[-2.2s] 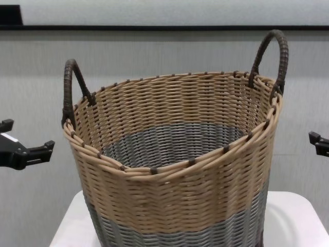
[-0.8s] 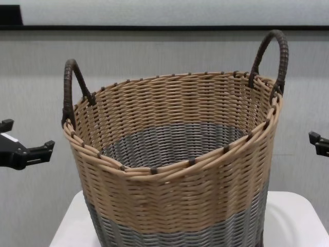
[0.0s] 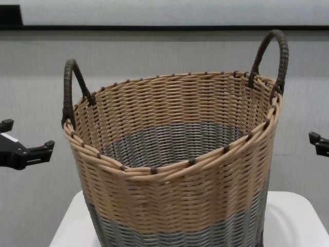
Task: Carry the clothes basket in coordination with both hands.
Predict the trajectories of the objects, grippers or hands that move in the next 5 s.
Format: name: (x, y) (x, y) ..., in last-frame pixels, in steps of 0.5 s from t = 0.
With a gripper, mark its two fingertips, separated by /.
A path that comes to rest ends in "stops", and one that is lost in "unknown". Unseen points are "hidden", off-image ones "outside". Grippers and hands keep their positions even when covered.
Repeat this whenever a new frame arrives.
robot's left gripper: (13, 114)/(51, 133) outside/(41, 107) outside/(26, 60) outside/(38, 48) (11, 51)/(53, 51) (30, 60)/(69, 58) (36, 64)/(73, 60) (50, 62)/(85, 60) (65, 67)/(100, 68) (65, 70)/(99, 72) (65, 69)/(99, 71)
robot's right gripper: (309, 132)/outside (312, 99)/outside (302, 69)/outside (281, 69)/(318, 67) (266, 69)/(302, 66) (260, 69)/(296, 65) (256, 74)/(292, 69) (253, 78)/(287, 73) (251, 79)/(285, 74) (253, 77)/(286, 73) (255, 77)/(284, 73)

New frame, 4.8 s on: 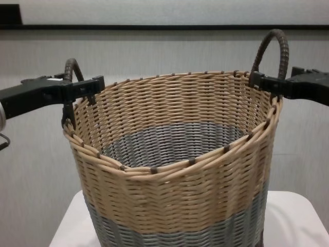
woven clothes basket: (176, 161) (177, 160) (180, 160) (183, 160) (184, 160) (184, 160) (184, 159) (184, 156) (185, 153) (182, 150) (179, 146)
robot's left gripper: (65, 69)/(99, 72) (64, 69)/(99, 71) (64, 69)/(99, 71) (64, 69)/(99, 71) (67, 69)/(97, 70) (73, 69)/(91, 70) (76, 70)/(84, 70) (77, 69)/(83, 69) (78, 56)/(83, 56) (77, 37)/(83, 38) (76, 35)/(82, 35)
robot's right gripper: (254, 77)/(286, 73) (258, 77)/(281, 74) (265, 76)/(275, 75) (271, 76)/(273, 76) (272, 76)/(273, 76) (272, 76)/(273, 76) (272, 76)/(273, 76) (272, 75)/(273, 75) (274, 66)/(275, 66) (274, 59)/(275, 59) (274, 58)/(275, 58)

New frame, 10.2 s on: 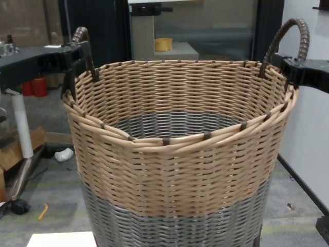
woven clothes basket: (178, 146) (178, 146) (178, 146) (178, 148) (176, 155) (157, 172) (147, 185) (140, 191) (137, 192) stops
robot's left gripper: (77, 36)/(83, 37) (77, 36)/(83, 37) (77, 36)/(83, 37) (78, 40)/(84, 40) (72, 55)/(78, 55) (62, 73)/(68, 74) (57, 90)/(63, 90) (54, 100)/(60, 101) (53, 106)/(59, 106) (54, 105)/(60, 106) (51, 104)/(65, 106)
robot's right gripper: (273, 59)/(274, 59) (273, 59)/(274, 59) (273, 59)/(274, 59) (272, 60)/(273, 60) (262, 70)/(263, 70) (244, 93)/(245, 93) (233, 110)/(234, 109) (224, 120)/(226, 119) (224, 123)/(226, 123) (224, 123)/(226, 123) (219, 124)/(228, 122)

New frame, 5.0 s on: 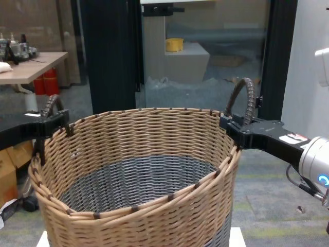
woven clothes basket: (135, 192) (133, 193) (131, 193) (131, 193) (131, 193) (131, 193) (131, 193) (131, 193) (130, 194) (125, 194) (74, 199)
robot's left gripper: (51, 104)/(65, 106) (46, 103)/(72, 106) (37, 102)/(72, 106) (19, 103)/(56, 105) (10, 79)/(49, 81) (8, 31)/(49, 34) outside outside outside outside outside
robot's right gripper: (219, 124)/(228, 122) (213, 125)/(232, 121) (209, 125)/(238, 119) (215, 120)/(246, 113) (225, 108)/(257, 101) (240, 79)/(272, 74) (272, 21)/(305, 27) outside/(322, 11) (287, 2)/(320, 13) stops

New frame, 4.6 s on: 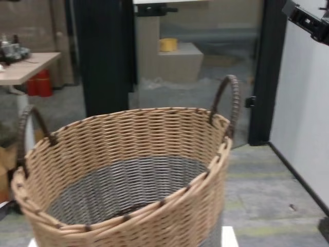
woven clothes basket: (124, 195) (62, 200) (0, 206) hidden hidden hidden hidden hidden hidden hidden hidden

